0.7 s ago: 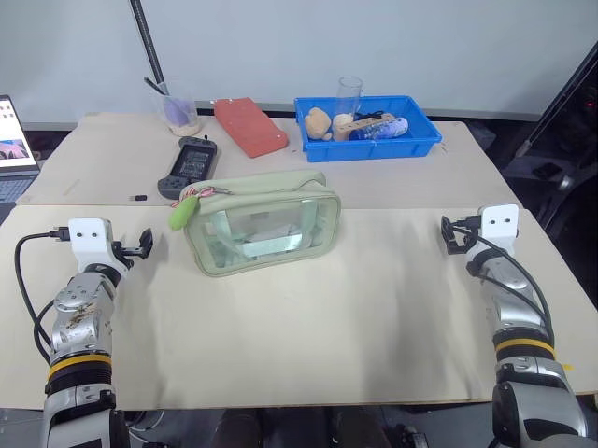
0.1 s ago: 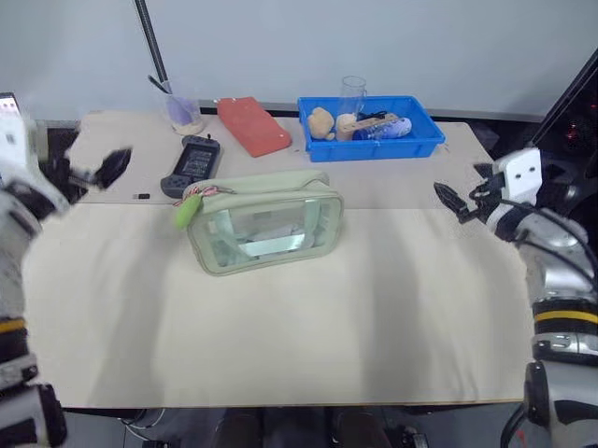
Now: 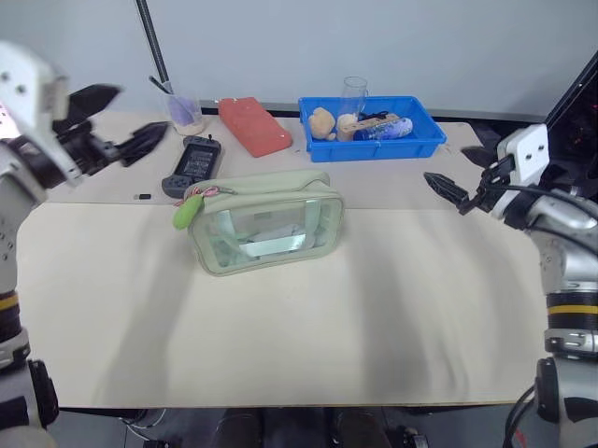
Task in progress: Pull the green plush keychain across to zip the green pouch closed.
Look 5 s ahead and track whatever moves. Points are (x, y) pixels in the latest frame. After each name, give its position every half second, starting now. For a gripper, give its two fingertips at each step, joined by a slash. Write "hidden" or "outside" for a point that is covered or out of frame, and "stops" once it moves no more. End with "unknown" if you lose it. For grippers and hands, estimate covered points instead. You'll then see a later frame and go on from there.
green pouch with clear window: (265, 222) (267, 222) (269, 221) (281, 225) (294, 230) (299, 231) (301, 229) (300, 229) stops
green plush keychain: (187, 212) (189, 211) (191, 210) hidden hidden hidden (223, 203) (222, 196) (243, 193) (270, 191) (276, 191)
left gripper: (122, 89)/(170, 123) (209, 148)/(233, 169) (278, 194)/(282, 203) (299, 188)/(297, 220) (320, 181)/(313, 237) (303, 183)/(302, 244) (230, 187)/(247, 230) (219, 191)/(227, 204) (223, 186)/(232, 208) (226, 180)/(239, 221) (224, 198)/(239, 231)
right gripper: (460, 149)/(423, 173) (421, 164)/(390, 197) (392, 175)/(365, 216) (384, 189)/(362, 230) (375, 203)/(358, 245) (371, 220)/(362, 234) (375, 216)/(367, 224) (373, 216)/(367, 224) (371, 215)/(364, 222) (369, 212)/(362, 220) (347, 199)/(339, 217)

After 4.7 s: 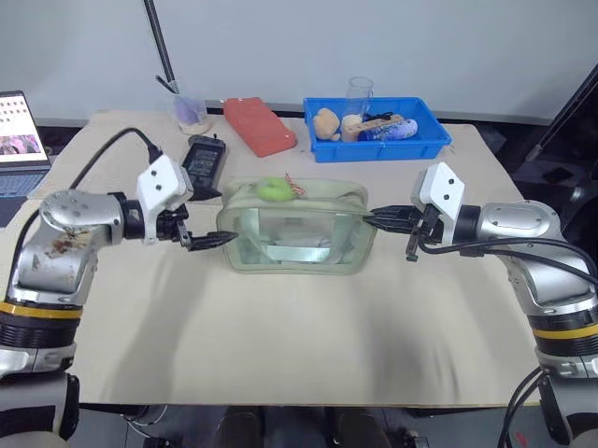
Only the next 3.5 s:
green plush keychain: (276, 190) (277, 191) (278, 192) (278, 193) (365, 165) (401, 183) (386, 228) (374, 264)
left gripper: (222, 194)/(239, 234) (226, 201)/(239, 228) (229, 208)/(238, 222) (229, 211)/(237, 219) (229, 211)/(237, 219) (220, 202)/(231, 215) (187, 179)/(205, 204) (162, 161)/(185, 195)
right gripper: (369, 212)/(362, 218) (332, 191)/(324, 216) (294, 171)/(287, 215) (276, 180)/(271, 209) (363, 158)/(358, 170) (411, 161)/(402, 172) (423, 160)/(408, 184) (433, 159)/(412, 193)

